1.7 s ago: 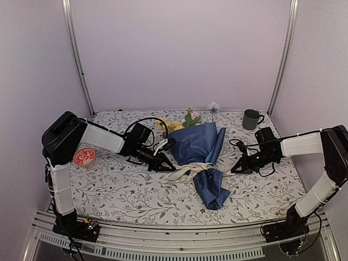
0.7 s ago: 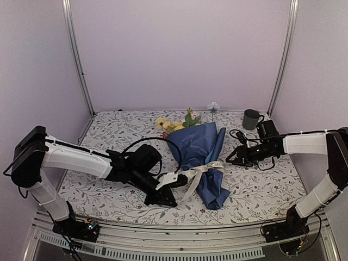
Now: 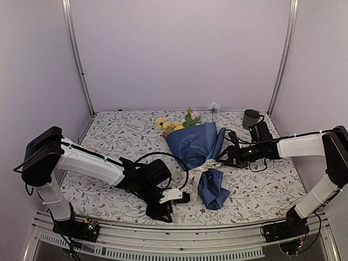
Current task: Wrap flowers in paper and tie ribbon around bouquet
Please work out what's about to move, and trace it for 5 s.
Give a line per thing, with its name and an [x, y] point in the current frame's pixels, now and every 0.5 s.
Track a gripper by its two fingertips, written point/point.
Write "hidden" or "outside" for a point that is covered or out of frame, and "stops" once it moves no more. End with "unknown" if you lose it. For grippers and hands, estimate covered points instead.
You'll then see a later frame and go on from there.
cream ribbon: [194, 176] [192, 178] [191, 178] [193, 176] [194, 174] [197, 173] [200, 175] [201, 176] [199, 174] [198, 173] [196, 172]
robot's left gripper: [172, 213]/[171, 222] [162, 172]/[169, 188] [165, 175]/[171, 189] [167, 182]/[167, 182] [177, 153]/[177, 153] [181, 150]/[181, 150] [178, 151]/[178, 151] [177, 152]/[177, 152] [168, 155]/[168, 155] [161, 169]/[161, 169] [158, 175]/[158, 175]
robot's right gripper: [216, 160]/[224, 164] [214, 162]/[219, 165] [215, 162]/[215, 162] [215, 159]/[215, 159] [215, 173]/[215, 173] [224, 201]/[224, 201] [228, 207]/[228, 208] [230, 211]/[230, 211] [222, 164]/[222, 164] [240, 149]/[240, 149] [243, 170]/[243, 170]

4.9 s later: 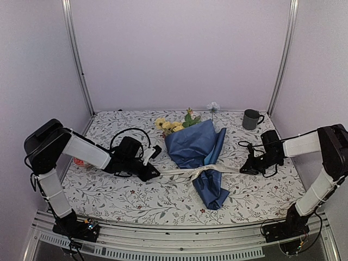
flower bouquet in blue paper: [197, 153] [195, 153] [193, 153] [192, 153] [192, 153] [190, 152] [186, 150] [193, 153] [198, 156] [196, 157] [194, 160]
cream ribbon: [197, 172] [195, 172] [193, 173] [191, 173] [191, 173] [187, 169] [180, 158] [187, 169] [194, 179] [192, 178] [189, 175]
robot's left gripper: [159, 174]/[159, 174] [154, 178]/[154, 178] [148, 176]/[148, 176] [146, 175]/[146, 175] [145, 175]/[145, 175] [146, 174]/[147, 174] [172, 123]/[172, 123] [190, 135]/[190, 135] [194, 142]/[194, 142] [191, 144]/[191, 144] [181, 145]/[181, 145]
robot's right gripper: [242, 171]/[242, 171] [244, 171]/[244, 171] [243, 173]/[244, 173] [243, 174]/[244, 174] [243, 174]/[243, 174] [242, 174]/[242, 174] [213, 154]/[213, 154] [192, 220]/[192, 220] [197, 232]/[197, 232] [196, 233]/[196, 233] [214, 172]/[214, 172]

